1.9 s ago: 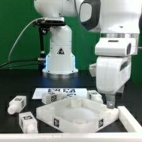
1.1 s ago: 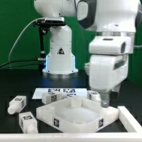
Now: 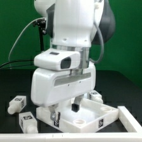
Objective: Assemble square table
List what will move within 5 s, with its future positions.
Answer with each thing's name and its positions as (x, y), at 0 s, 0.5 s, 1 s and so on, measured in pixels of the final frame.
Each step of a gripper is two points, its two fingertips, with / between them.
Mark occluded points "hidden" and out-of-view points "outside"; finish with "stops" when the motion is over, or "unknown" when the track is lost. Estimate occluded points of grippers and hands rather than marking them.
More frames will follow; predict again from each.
white square tabletop: (77, 114) (77, 114) (78, 114) (80, 113) (88, 116) (94, 118) stops
gripper: (57, 119)/(73, 112) (54, 127)/(71, 119) (57, 130)/(71, 123) (63, 127)/(65, 126) (57, 123)/(59, 123) (63, 125)/(65, 126) (62, 126)/(65, 127) (55, 120)/(73, 121) (53, 103)/(78, 104) (73, 91)/(96, 92) (77, 91)/(97, 89)

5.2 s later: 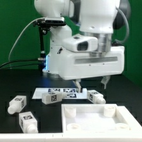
white table leg: (96, 97) (96, 97) (96, 97) (97, 97) (98, 97) (99, 98) (96, 98) (94, 98) (95, 98) stops
gripper: (85, 93)/(103, 90) (88, 94)/(105, 90) (91, 98)/(106, 96) (95, 98)/(102, 96) (99, 97)/(102, 95) (102, 97)/(100, 95) (102, 97)/(97, 95) (100, 96)/(93, 95) (102, 95)/(95, 95) (108, 89)/(92, 88) (121, 87)/(111, 86)

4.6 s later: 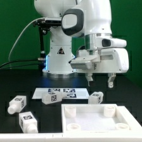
gripper: (109, 87)/(94, 86) (120, 87)/(111, 86) (112, 90)/(112, 88) (107, 91)/(120, 88) (96, 93)/(116, 91) (90, 91)/(113, 91) (84, 90)/(105, 91) (82, 90)/(102, 91) (81, 95)/(103, 94) (82, 95)/(102, 97) (85, 97)/(104, 100)

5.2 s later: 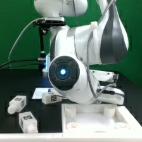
white table leg: (95, 98) (94, 98) (96, 86) (104, 87) (113, 87) (120, 88) (124, 97) (124, 102) (124, 105) (124, 108) (123, 112)
gripper: (85, 96)/(104, 99) (90, 98)/(99, 99) (91, 85)/(101, 85) (93, 81)/(103, 81) (101, 77)/(112, 76) (113, 80)/(125, 79) (117, 88)/(129, 87) (117, 91)/(129, 90) (117, 97)/(129, 96) (117, 105)/(128, 104) (117, 105)/(128, 104)

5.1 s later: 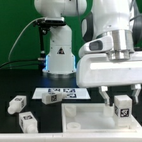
gripper: (114, 106)/(130, 104) (112, 103)/(139, 101) (113, 106)/(140, 105) (119, 105)/(132, 106) (119, 105)/(129, 108) (118, 104)/(131, 110) (111, 105)/(139, 108) (113, 108)/(141, 105) (120, 107)/(134, 107) (120, 107)/(131, 109) (120, 106)/(130, 110)

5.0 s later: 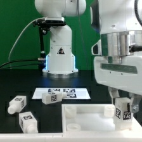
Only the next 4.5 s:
gripper: (120, 106)/(130, 110) (113, 106)/(141, 108) (111, 109)/(140, 106) (117, 108)/(137, 108) (118, 107)/(130, 109) (125, 107)/(130, 111) (113, 105)/(137, 110) (110, 108)/(140, 108) (121, 107)/(139, 107) (117, 107)/(130, 109)

